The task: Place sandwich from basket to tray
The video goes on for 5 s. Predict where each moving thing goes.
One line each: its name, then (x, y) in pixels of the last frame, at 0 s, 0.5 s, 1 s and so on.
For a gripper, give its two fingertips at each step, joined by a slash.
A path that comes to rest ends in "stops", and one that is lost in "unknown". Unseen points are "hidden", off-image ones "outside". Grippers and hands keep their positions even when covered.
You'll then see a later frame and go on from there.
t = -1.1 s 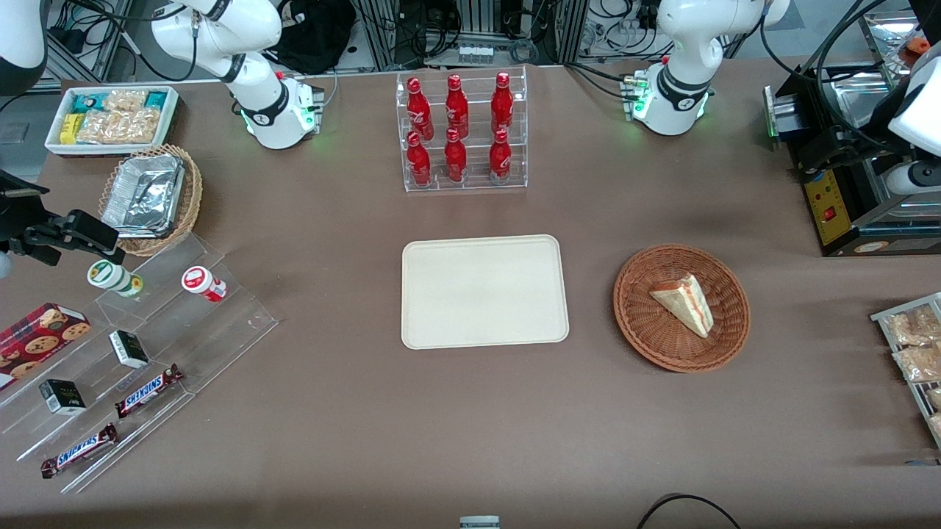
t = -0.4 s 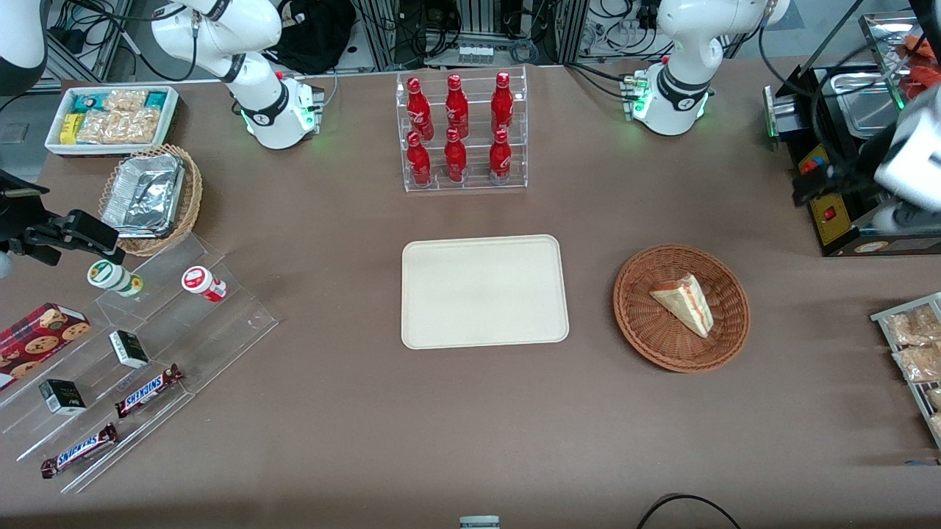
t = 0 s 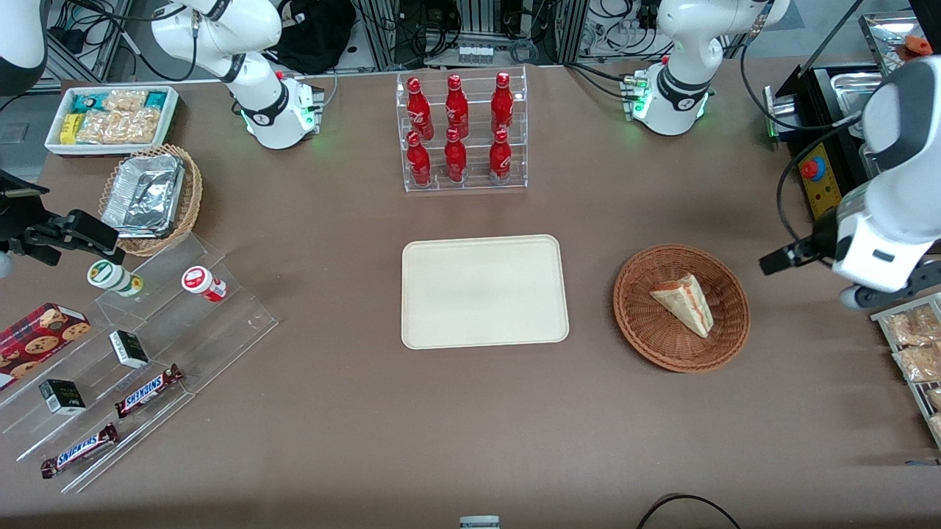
triangular sandwich: (684, 303) (684, 303) (684, 303) (684, 303) (684, 303) (688, 311) (655, 310) (573, 304) (523, 300) (497, 296) (487, 291)
gripper: (765, 270)/(815, 251) (726, 302)/(756, 272) (691, 299)/(717, 268) (678, 297)/(703, 268) (672, 302)/(693, 277) (684, 303)/(689, 296) (654, 296)/(660, 291) (556, 279)/(562, 277) (514, 281)/(520, 280) (492, 277)/(498, 276) (485, 273)/(491, 272)

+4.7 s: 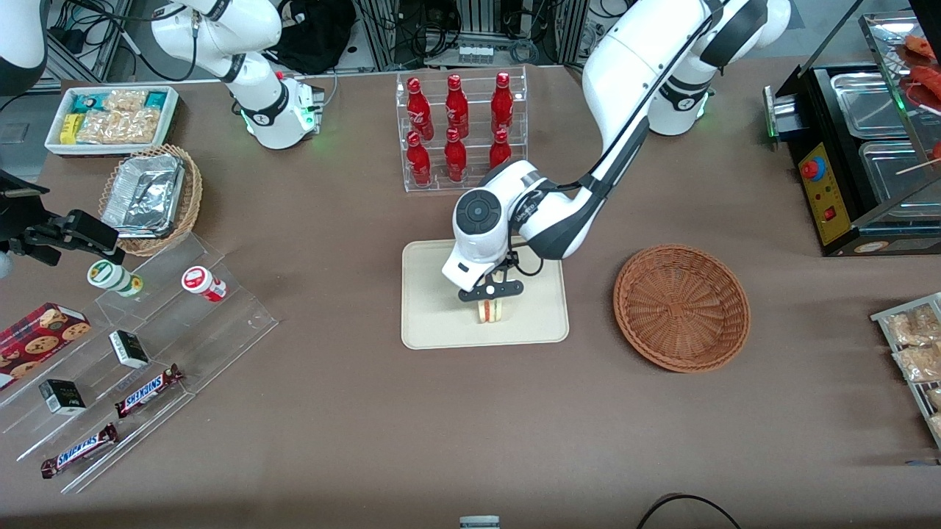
gripper: (485, 274)/(491, 273) (483, 273)/(492, 272) (473, 274)/(500, 270) (468, 265)/(510, 257) (555, 253)/(603, 234) (673, 248)/(725, 226) (769, 211)/(829, 200) (793, 195)/(856, 186) (793, 198)/(858, 196) stops

